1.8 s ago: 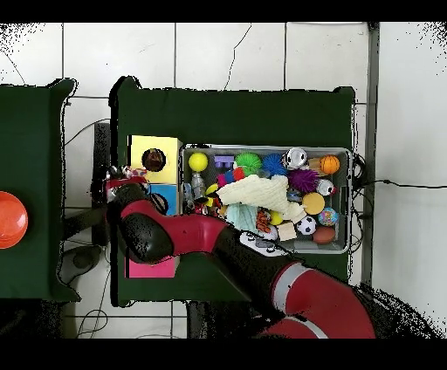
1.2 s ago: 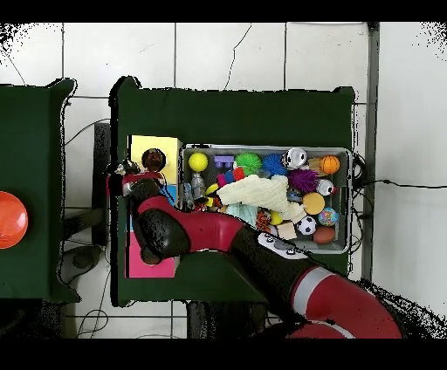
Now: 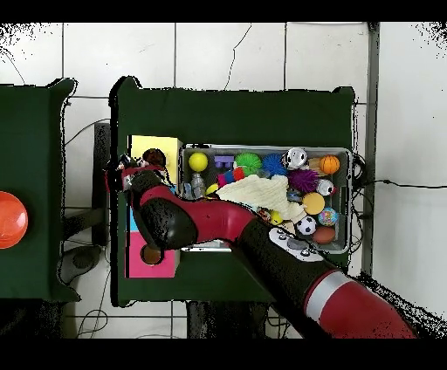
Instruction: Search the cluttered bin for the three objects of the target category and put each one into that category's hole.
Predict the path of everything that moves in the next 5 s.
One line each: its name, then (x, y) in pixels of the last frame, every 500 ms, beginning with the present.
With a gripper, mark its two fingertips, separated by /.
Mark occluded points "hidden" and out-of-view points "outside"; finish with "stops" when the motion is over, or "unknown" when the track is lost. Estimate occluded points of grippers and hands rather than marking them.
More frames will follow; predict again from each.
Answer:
multicolored plush toy: (129, 165) (130, 153) (131, 144) (135, 145) (135, 151) (138, 156) (143, 157) (150, 155) stops
gripper: (130, 157)/(130, 157) (128, 146)/(128, 146) (128, 134)/(128, 134) (135, 137)/(135, 137) (133, 145)/(133, 145) (131, 150)/(131, 150) (140, 151)/(140, 151) (154, 146)/(154, 146) (153, 148)/(153, 148) (145, 151)/(145, 151) (139, 151)/(139, 151)

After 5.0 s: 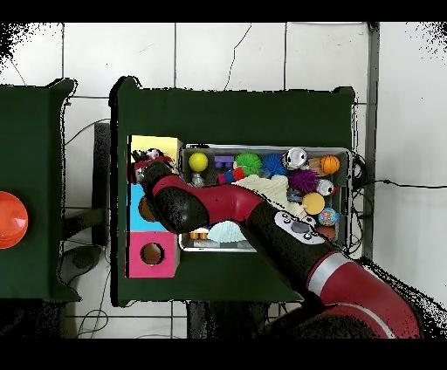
multicolored plush toy: (148, 157) (148, 153) (155, 145) (161, 141) (157, 145) (152, 149) (149, 151) (152, 151) stops
gripper: (139, 151)/(139, 151) (147, 144)/(147, 144) (162, 132)/(162, 132) (167, 131)/(167, 131) (162, 136)/(162, 136) (152, 140)/(152, 140) (149, 143)/(149, 143) (153, 142)/(153, 142) (151, 143)/(166, 140) (150, 141)/(165, 139) (142, 137)/(157, 136)

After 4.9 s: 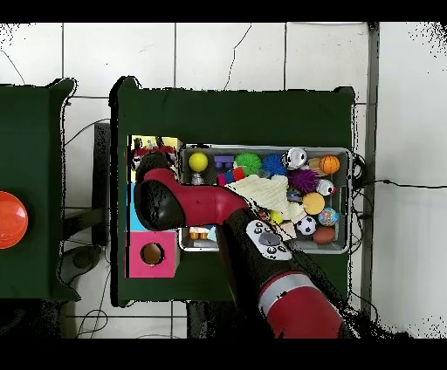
gripper: (146, 140)/(161, 138) (143, 135)/(159, 134) (149, 142)/(165, 142) (147, 159)/(163, 159) (149, 165)/(154, 165) (154, 163)/(154, 163) (156, 164)/(156, 164) (159, 170)/(159, 170) (162, 168)/(162, 168) (154, 166)/(154, 166) (145, 160)/(145, 160)

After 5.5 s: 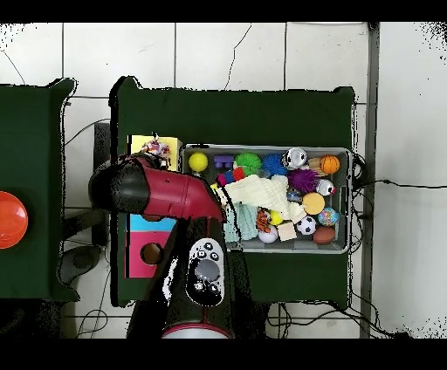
gripper: (152, 157)/(152, 157) (163, 148)/(163, 148) (178, 140)/(178, 140) (179, 140)/(179, 140) (173, 143)/(173, 143) (161, 150)/(161, 150) (159, 143)/(159, 143) (159, 142)/(159, 142) (156, 142)/(156, 142) (151, 144)/(151, 144) (152, 154)/(152, 154)

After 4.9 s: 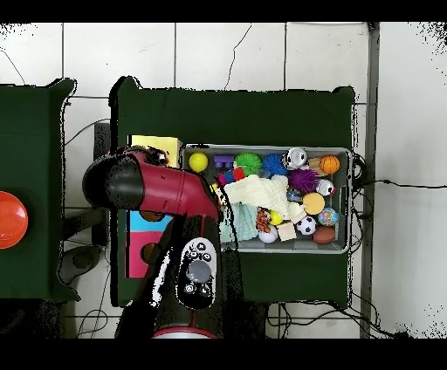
gripper: (151, 150)/(151, 150) (155, 161)/(155, 161) (167, 152)/(167, 152) (170, 146)/(170, 146) (169, 146)/(169, 146) (163, 156)/(163, 156) (161, 157)/(161, 157) (159, 152)/(159, 152) (155, 149)/(155, 149) (150, 150)/(150, 150) (158, 154)/(158, 154)

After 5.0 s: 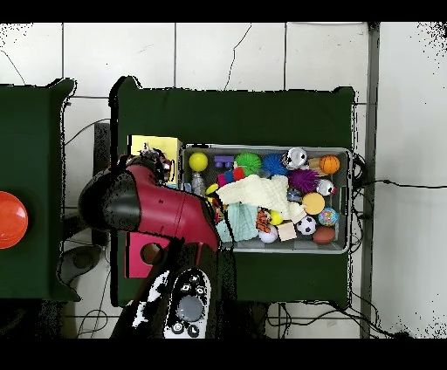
gripper: (157, 154)/(157, 154) (164, 156)/(164, 156) (163, 160)/(163, 160) (160, 161)/(160, 161) (158, 160)/(158, 160) (164, 156)/(164, 156) (166, 149)/(166, 149) (162, 152)/(162, 152) (154, 167)/(154, 167) (156, 164)/(156, 164) (186, 146)/(186, 146)

